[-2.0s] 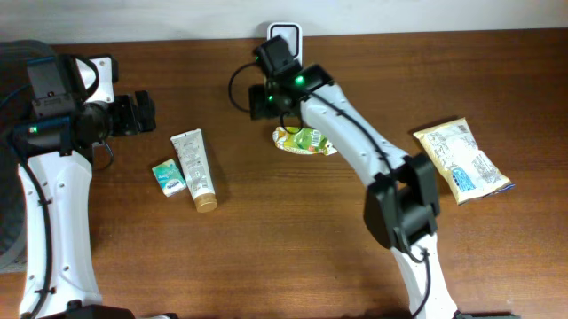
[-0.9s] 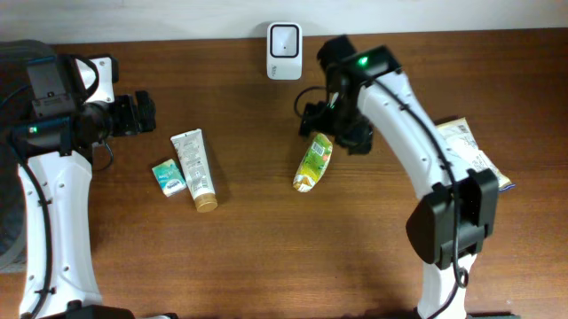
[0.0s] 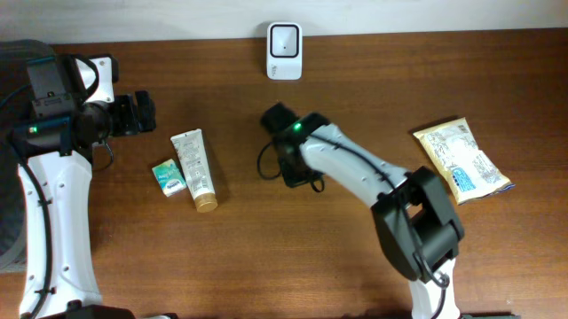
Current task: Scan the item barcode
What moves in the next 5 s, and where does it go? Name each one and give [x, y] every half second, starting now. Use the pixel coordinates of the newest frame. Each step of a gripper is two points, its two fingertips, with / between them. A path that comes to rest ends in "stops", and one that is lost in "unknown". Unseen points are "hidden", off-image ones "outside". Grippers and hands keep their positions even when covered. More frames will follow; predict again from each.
green and yellow snack pouch: hidden hidden [303, 152] [302, 152] [297, 151] [281, 150] [257, 169] [258, 167] [256, 165] [268, 122] [292, 59]
right gripper: [291, 183]/[316, 176] [294, 184]/[315, 179] [292, 156]/[310, 142] [317, 155]/[322, 146] [311, 160]/[318, 150] [288, 159]/[299, 147] [254, 188]/[272, 170] [258, 178]/[269, 165] [260, 176]/[270, 164] [272, 139]/[280, 128] [298, 88]/[300, 80]

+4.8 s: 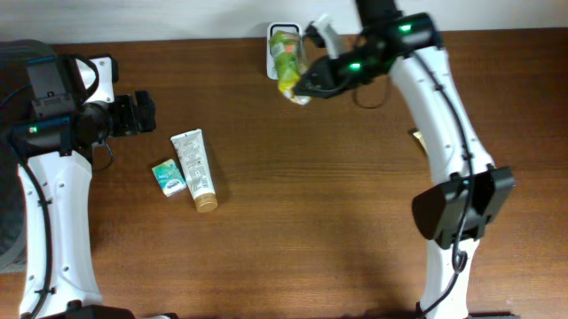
green and yellow snack pouch: [288, 66] [297, 50] [291, 26] [294, 25] [300, 30] [333, 71] [374, 120] [389, 133] [397, 136] stops
white tube with gold cap: [194, 169] [194, 169] [194, 169] [194, 169] [194, 169] [194, 169] [194, 169] [194, 169] [194, 169] [198, 167] [213, 158]
small teal tissue pack: [169, 177] [169, 177] [169, 177] [169, 177] [169, 177] [169, 177] [169, 177] [169, 177] [169, 177] [169, 180] [169, 192]
right gripper: [296, 92]/[297, 83] [303, 82]/[304, 76] [288, 39]/[300, 33] [291, 37]/[305, 30] [299, 43]/[312, 36] [331, 82]/[345, 76] [369, 130]/[384, 125] [330, 127]/[340, 116] [263, 134]/[271, 118] [208, 184]/[230, 173] [263, 147]/[292, 144]

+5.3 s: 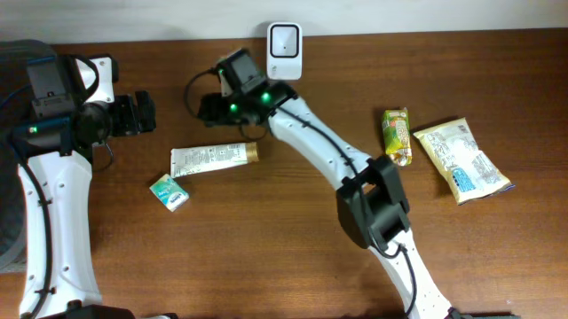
white tube with gold cap: [213, 158] [213, 169] [210, 179] [214, 172] [228, 154] [227, 153] [222, 149] [224, 145] [225, 143] [230, 144] [249, 147]
right gripper: [203, 121]/[210, 101] [217, 161]/[241, 162] [228, 179]/[245, 173] [231, 191]/[252, 177] [257, 116]/[289, 118] [209, 156]/[241, 158] [202, 164]/[231, 163] [219, 159]/[242, 157] [236, 146]/[258, 146] [213, 148]/[238, 151] [236, 161]/[260, 153]

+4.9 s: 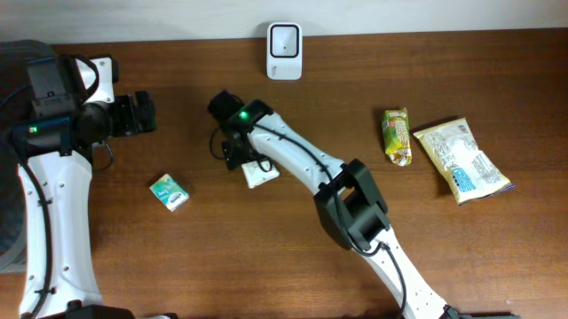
white tube with gold cap: [248, 147] [253, 146] [252, 147] [251, 149] [266, 114] [285, 71] [303, 28] [304, 28] [307, 46] [342, 93] [377, 139]
right gripper: [231, 166]/[258, 158] [255, 144]/[264, 132] [255, 148]/[264, 136] [255, 152]/[263, 140] [269, 121]/[278, 111] [287, 82]/[297, 73] [304, 42]/[316, 36] [305, 43]/[316, 36] [309, 58]/[320, 51] [342, 97]/[354, 90] [375, 136]/[388, 129]

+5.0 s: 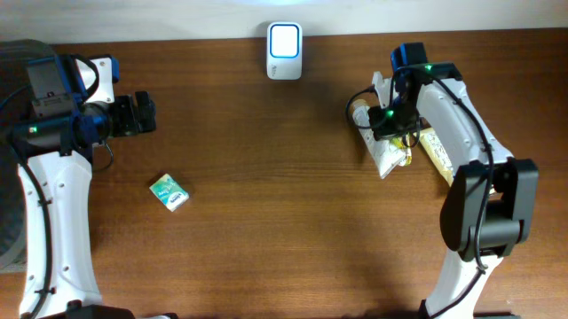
green and yellow snack pouch: [397, 136] [409, 136] [422, 136] [435, 136] hidden hidden hidden [435, 136] stops
white tube with gold cap: [377, 139] hidden hidden hidden [422, 160] stops
small teal tissue pack: [169, 192] [169, 192] [169, 192] [169, 192] [170, 192] [200, 170] [213, 159] [212, 160] [245, 157] [253, 156] [261, 152]
left gripper: [151, 99]/[153, 127] [149, 99]/[151, 127] [147, 99]/[149, 127] [146, 99]/[147, 128] [157, 166]/[164, 190] [198, 159]/[204, 184] [201, 138]/[207, 161] [173, 109]/[183, 132] [168, 104]/[178, 127] stops
right gripper: [375, 136]/[388, 129] [342, 136]/[350, 124] [309, 136]/[313, 119] [277, 136]/[275, 113] [304, 122]/[302, 98] [310, 121]/[309, 97] [283, 135]/[281, 111] [228, 164]/[226, 139] [253, 152]/[271, 142] [239, 141]/[271, 142] [238, 149]/[268, 144]

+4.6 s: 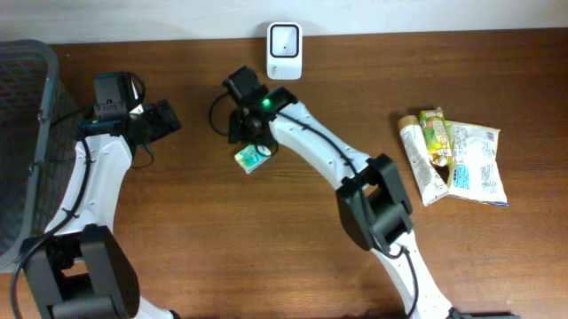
small teal tissue pack: [253, 156] [264, 152] [274, 147] [274, 147] [274, 149] [296, 113] [326, 60] [324, 52] [314, 61] hidden hidden
right gripper: [233, 140]/[267, 143] [240, 151]/[268, 144] [246, 162]/[270, 145] [273, 139]/[272, 114] [278, 156]/[278, 133] [301, 124]/[301, 108] [330, 77]/[330, 70] [328, 69]/[328, 62] [318, 77]/[319, 69] [304, 40]/[313, 34] [293, 18]/[306, 13]

